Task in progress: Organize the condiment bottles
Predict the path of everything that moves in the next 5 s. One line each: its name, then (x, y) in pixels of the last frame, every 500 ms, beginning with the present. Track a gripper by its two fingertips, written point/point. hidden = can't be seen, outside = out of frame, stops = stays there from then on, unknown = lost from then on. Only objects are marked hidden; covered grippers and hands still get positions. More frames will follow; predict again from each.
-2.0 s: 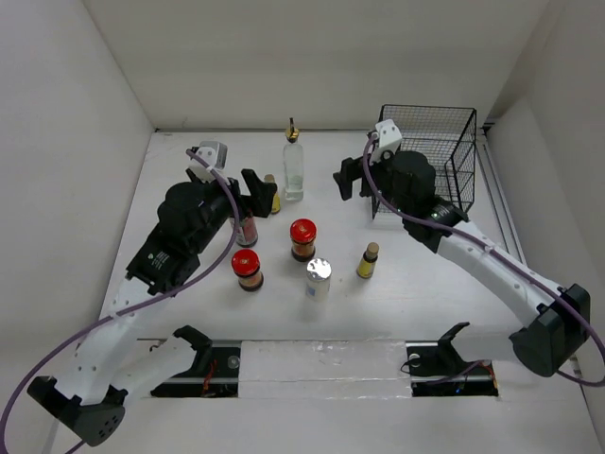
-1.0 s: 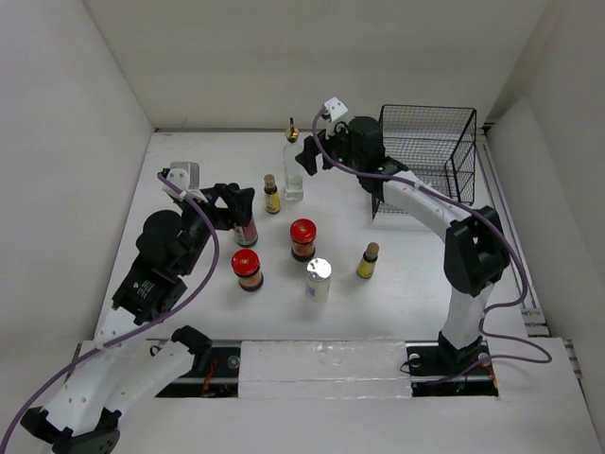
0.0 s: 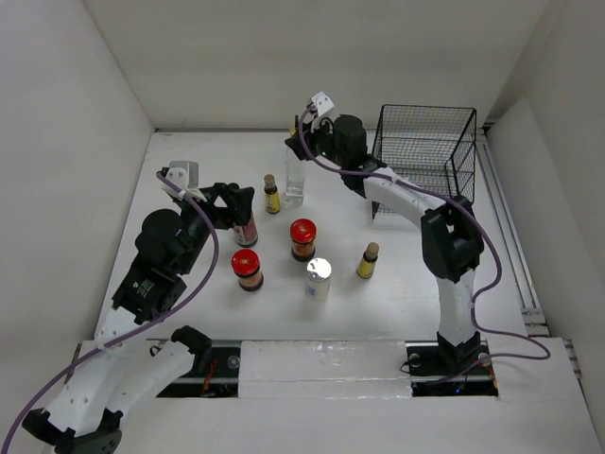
clear glass bottle with gold spout: (295, 170) (359, 94) (406, 91) (409, 104) (402, 134) stops
black-capped bottle with red label: (242, 219) (242, 219) (242, 219) (242, 219) (242, 219) (242, 219) (242, 219) (242, 219) (241, 217) (246, 198) (310, 142)
robot's left gripper: (219, 186)/(250, 188) (218, 186)/(249, 188) (221, 186)/(251, 188) (221, 186)/(252, 188) (222, 186)/(252, 189) (222, 186)/(252, 189) (213, 186)/(241, 185) (184, 191)/(211, 182) stops
robot's right gripper: (285, 140)/(293, 134) (369, 53)/(381, 49) (414, 44)/(426, 43) (416, 62)/(427, 62) (403, 98)/(413, 97) (394, 106)/(416, 108) (388, 80)/(401, 78) (250, 204)/(261, 179) (227, 205)/(236, 182) (226, 191)/(231, 182) (328, 76)/(338, 70)

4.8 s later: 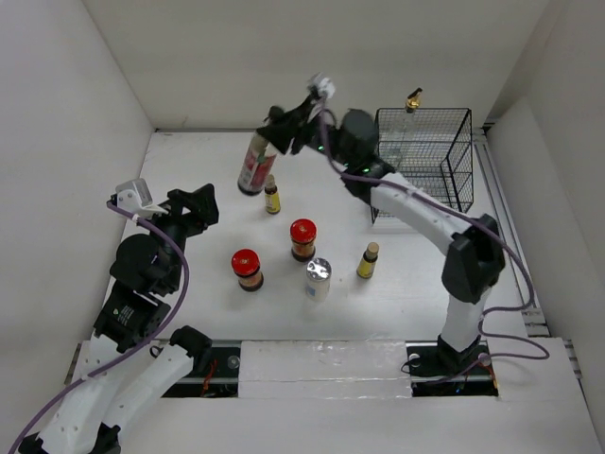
black-capped bottle with red label: (260, 157) (377, 123) (442, 104) (452, 107) (443, 127) (433, 142) stops
red-lidded jar: (248, 270) (248, 270) (248, 270) (248, 270) (248, 270) (248, 270) (248, 270) (248, 270) (248, 268) (258, 253) (318, 169)
robot's left gripper: (182, 193)/(209, 184) (186, 193)/(212, 184) (188, 192)/(215, 184) (191, 192)/(218, 183) (191, 192)/(218, 183) (191, 192)/(219, 183) (178, 196)/(207, 182) (175, 197)/(203, 182) stops
robot's right gripper: (259, 126)/(266, 118) (404, 59)/(416, 56) (463, 53)/(475, 54) (468, 57)/(480, 59) (440, 103)/(452, 103) (435, 104)/(456, 106) (388, 90)/(388, 90) (256, 251)/(268, 222) (248, 279)/(257, 249) (237, 271)/(245, 249) (265, 193)/(280, 173)

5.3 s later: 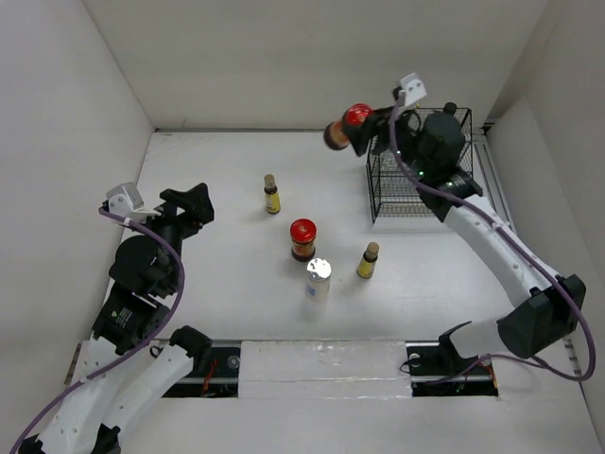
red-lidded jar: (348, 127) (404, 139) (404, 158) (401, 164) (399, 169) stops
red-lidded jar: (302, 239) (302, 239) (302, 239) (302, 239) (302, 239) (302, 239) (302, 240) (308, 227) (417, 140) (447, 151) (441, 168)
robot's left gripper: (175, 197)/(203, 183) (177, 196)/(206, 183) (180, 195)/(208, 183) (181, 195)/(210, 182) (181, 194)/(211, 182) (182, 195)/(212, 182) stops
robot's right gripper: (342, 125)/(364, 112) (400, 128)/(423, 125) (396, 144)/(419, 142) (387, 158)/(412, 155) (357, 141)/(389, 130) (296, 227)/(319, 206) (290, 239)/(311, 218) (298, 230)/(315, 214) (421, 129)/(448, 129) (447, 144)/(472, 148) (435, 156)/(458, 160)

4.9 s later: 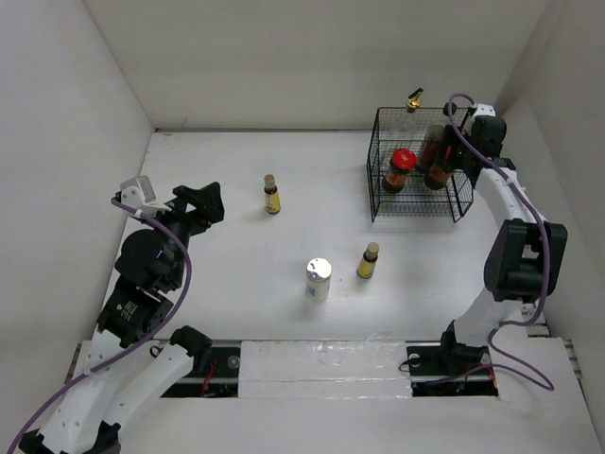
white shaker with silver lid: (318, 280) (318, 280) (318, 280) (318, 280) (319, 271) (337, 224) (399, 176) (412, 166) (400, 182) (396, 182) (402, 185)
robot's right gripper: (437, 153)/(460, 157) (429, 152)/(455, 156) (379, 152)/(382, 152) (305, 271)/(322, 243) (310, 276)/(321, 259) (335, 193)/(354, 180) (412, 151)/(434, 149) (408, 149)/(430, 146) (396, 169)/(418, 165) (387, 156)/(408, 153) (393, 155)/(415, 153)

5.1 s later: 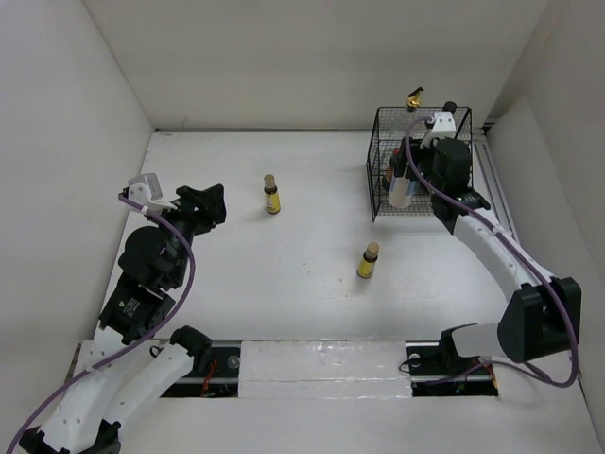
small yellow-label bottle: (271, 195) (271, 195) (271, 195) (271, 195) (271, 195) (271, 195) (271, 195) (287, 188) (372, 152) (432, 169) (424, 186)
robot's right gripper: (394, 156)/(416, 154) (395, 153)/(417, 153) (394, 162)/(415, 164) (387, 170)/(408, 172) (382, 157)/(412, 157) (274, 194)/(294, 178) (258, 195)/(274, 182) (269, 191)/(276, 185) (378, 133)/(390, 129) (445, 150)/(457, 151) (428, 168)/(438, 170)

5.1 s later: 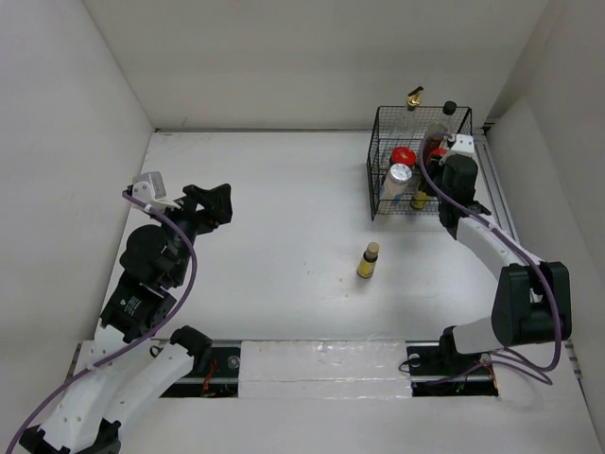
small yellow-label bottle: (368, 261) (368, 261) (368, 261) (366, 261) (382, 233) (450, 168) (449, 176) (447, 185) stops
robot's left gripper: (198, 192)/(227, 184) (199, 192)/(229, 184) (207, 190)/(220, 186) (203, 191)/(231, 184) (203, 191)/(232, 184) (205, 192)/(238, 185) stops
robot's right gripper: (424, 173)/(434, 175) (418, 169)/(440, 172) (389, 199)/(399, 196) (358, 257)/(379, 246) (367, 242)/(377, 238) (461, 154)/(474, 157) (468, 161)/(479, 164) (453, 172)/(463, 175) (452, 172)/(464, 176) (453, 153)/(485, 164) (384, 152)/(415, 133)

